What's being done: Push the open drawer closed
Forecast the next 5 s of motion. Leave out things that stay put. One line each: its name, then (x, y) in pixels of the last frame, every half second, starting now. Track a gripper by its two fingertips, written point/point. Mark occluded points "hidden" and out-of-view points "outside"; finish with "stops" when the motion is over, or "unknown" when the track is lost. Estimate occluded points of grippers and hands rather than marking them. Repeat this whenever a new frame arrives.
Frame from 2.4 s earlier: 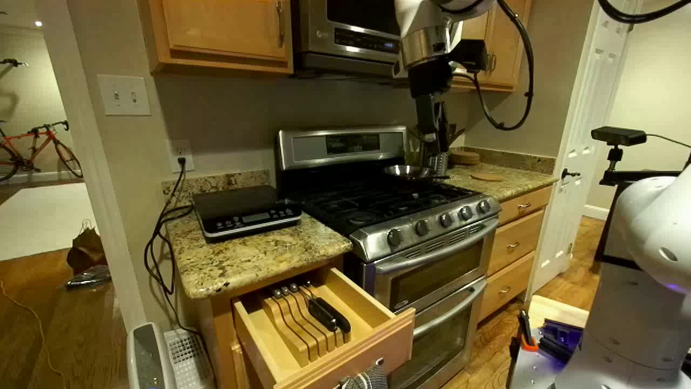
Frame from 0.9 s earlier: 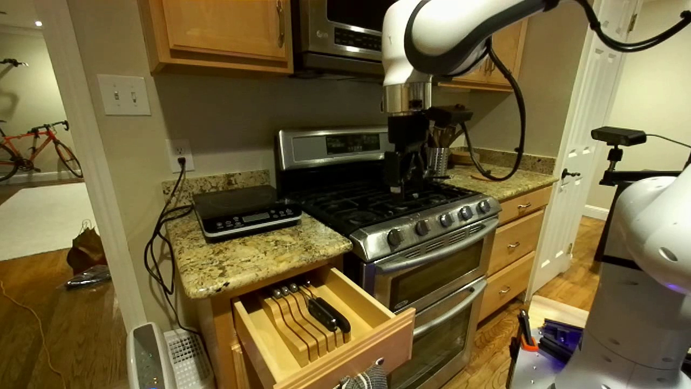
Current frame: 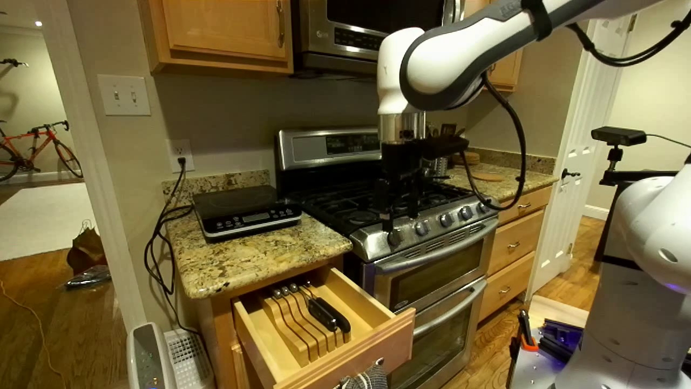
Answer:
wooden drawer: (322, 333) (322, 333) (322, 333) (322, 333) (322, 333) (322, 333) (322, 333) (322, 333) (319, 331) (312, 327) (302, 319)
gripper: (411, 216)/(389, 228) (401, 253)/(374, 266) (400, 258)/(373, 272) (397, 271)/(368, 288) (396, 311)/(362, 334) (394, 333)/(361, 361) (395, 335)/(361, 362) (380, 349)/(343, 371) (370, 351)/(334, 373) (356, 336)/(322, 355) (340, 319)/(307, 334)

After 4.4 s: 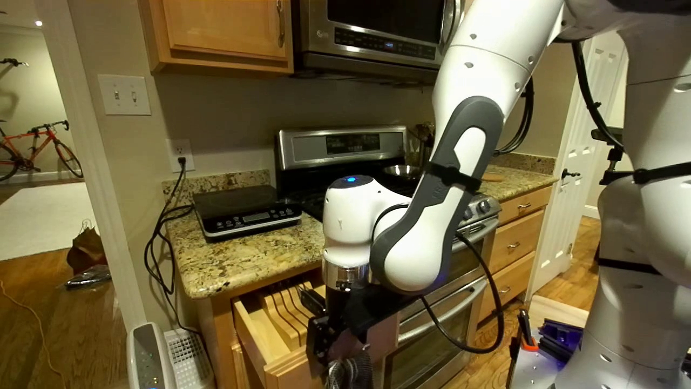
wooden drawer: (314, 328) (303, 321) (297, 314) (292, 309) (292, 309) (292, 309) (290, 308) (287, 305) (285, 303) stops
gripper: (360, 340)/(325, 360) (343, 321)/(310, 337) (325, 313)/(293, 329) (315, 321)/(283, 345) (322, 333)/(289, 360) (324, 322)/(293, 348) (322, 304)/(292, 325) (313, 303)/(283, 319) (301, 293)/(270, 308) (298, 292)/(266, 308) (282, 288)/(249, 305)

